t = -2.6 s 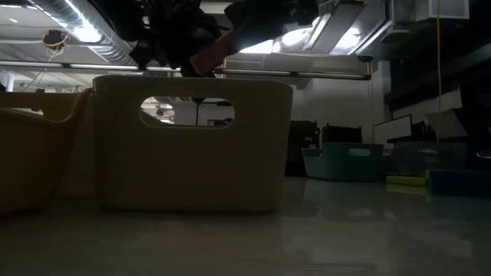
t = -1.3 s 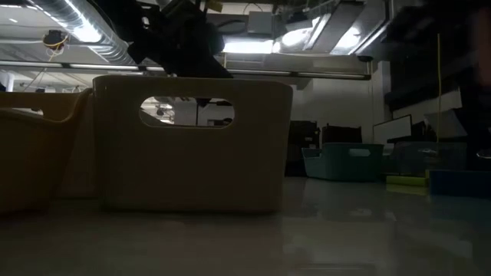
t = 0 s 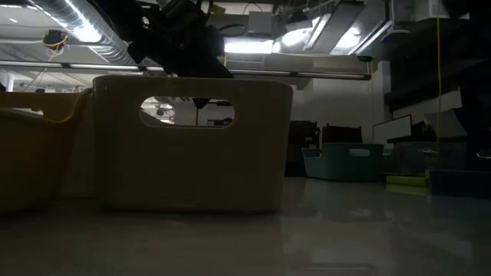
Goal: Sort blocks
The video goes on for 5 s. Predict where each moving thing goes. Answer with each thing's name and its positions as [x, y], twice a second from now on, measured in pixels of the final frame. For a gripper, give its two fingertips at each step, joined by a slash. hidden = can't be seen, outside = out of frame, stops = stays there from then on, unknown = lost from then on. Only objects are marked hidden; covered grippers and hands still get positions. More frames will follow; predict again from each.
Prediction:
blue block: [463, 183] [463, 183] [463, 183] [463, 183] [463, 183] [464, 184] [468, 184] [473, 185] [471, 185] [468, 185] [463, 186]
robot's right gripper: outside [457, 120]/[441, 118] [461, 169]/[449, 169] [488, 161]/[476, 166] [470, 160]/[460, 166] [451, 161]/[445, 166] [454, 180]/[448, 183] [460, 176]/[454, 177] [484, 176]/[472, 175] [480, 194]/[468, 190] [466, 196]/[458, 193]

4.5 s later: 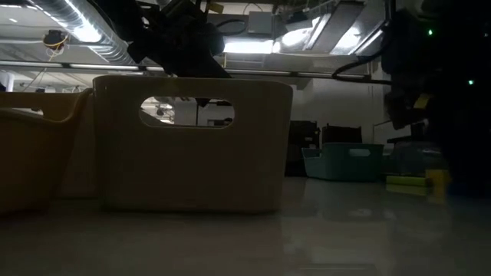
blue block: [468, 185] [463, 186] [368, 118] [273, 50] [174, 28] [104, 67] [88, 87] [84, 89] [84, 89] hidden hidden
cream basket: [69, 146] [69, 146] [69, 146] [69, 146] [69, 146] [69, 146] [69, 146] [69, 146] [68, 143] [64, 125] [60, 110]
robot's left gripper: [236, 98]/[233, 86] [238, 95]/[235, 82] [251, 69]/[250, 54] [196, 85]/[189, 67] [154, 80]/[149, 63] [150, 68]/[151, 58] [151, 73]/[154, 64] [140, 126]/[146, 125] [128, 160]/[134, 162] [130, 173]/[135, 176] [125, 174]/[128, 176]
robot's right gripper: [480, 194]/[468, 190] [466, 196]/[458, 193] [327, 116]/[324, 118] outside outside [92, 41]/[101, 44] [105, 65]/[118, 67] [226, 100]/[223, 104] [279, 144]/[269, 148] [310, 115]/[299, 121] [327, 111]/[318, 116]

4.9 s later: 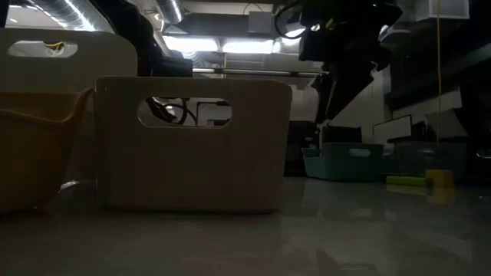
cream basket: [58, 101] [65, 145] stops
robot's left gripper: [125, 174]/[128, 176] [129, 166]/[132, 168] [141, 126]/[145, 124] [31, 30]/[34, 14] outside outside [19, 64]/[24, 43] [151, 80]/[159, 71] [178, 125]/[184, 122] [183, 163]/[189, 163] [170, 165]/[175, 166]
robot's right gripper: [328, 112]/[319, 118] [321, 108]/[313, 114] [321, 109]/[311, 113] [328, 116]/[320, 117] [320, 78]/[307, 96] [332, 73]/[314, 93] [341, 48]/[329, 59] [362, 67]/[356, 79] [351, 76]/[345, 90] stops

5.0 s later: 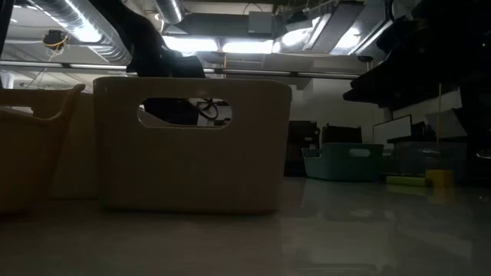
robot's left gripper: [170, 165]/[175, 166] [166, 175]/[170, 177] [183, 144]/[186, 144] [99, 58]/[98, 41] outside [54, 44]/[42, 0] [182, 112]/[197, 107] [170, 134]/[185, 132] [171, 159]/[186, 157] [170, 162]/[185, 161] [179, 157]/[194, 154]

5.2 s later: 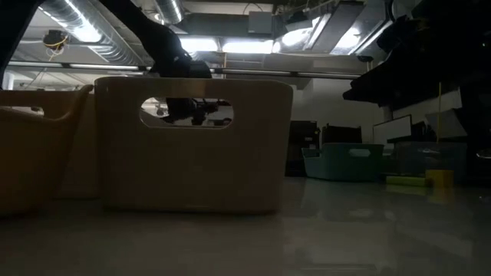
robot's left gripper: [184, 150]/[198, 147] [186, 144]/[186, 146] [172, 147]/[168, 148] [166, 157]/[161, 158] [169, 160]/[163, 161] [179, 169]/[171, 170] [178, 173]/[170, 175] [177, 172]/[174, 173] [196, 149]/[194, 150] [242, 119]/[242, 115] [288, 77]/[287, 69]
robot's right gripper: [352, 79]/[345, 91] [353, 80]/[345, 90] [355, 88]/[348, 97] [353, 90]/[347, 98] [353, 90]/[347, 98] [353, 90]/[347, 98] [353, 90]/[347, 98] [352, 89]/[347, 97] [350, 82]/[345, 92] [344, 69]/[334, 72] [317, 54]/[307, 54]

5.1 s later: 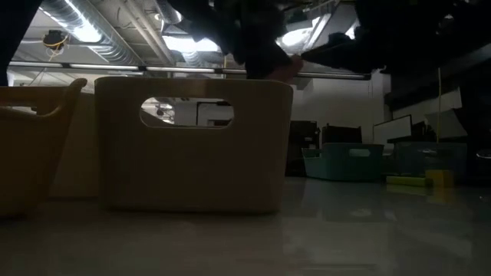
red block: [283, 72] [282, 71] [282, 71] [281, 70] [282, 70] [306, 82] [366, 81] hidden hidden hidden hidden
robot's left gripper: [290, 75]/[289, 67] [295, 66]/[293, 58] [295, 65]/[294, 56] [294, 66]/[294, 55] [293, 68]/[295, 52] [268, 94]/[271, 71] [245, 123]/[258, 115] [240, 125]/[254, 119] [219, 133]/[236, 130] [211, 163]/[229, 163] [208, 175]/[226, 176]
robot's right gripper: [315, 49]/[303, 49] [303, 33]/[285, 35] [297, 48]/[281, 47] [292, 58]/[286, 57] [292, 59]/[287, 58] [312, 68]/[307, 69] [404, 46]/[395, 55] outside outside outside outside

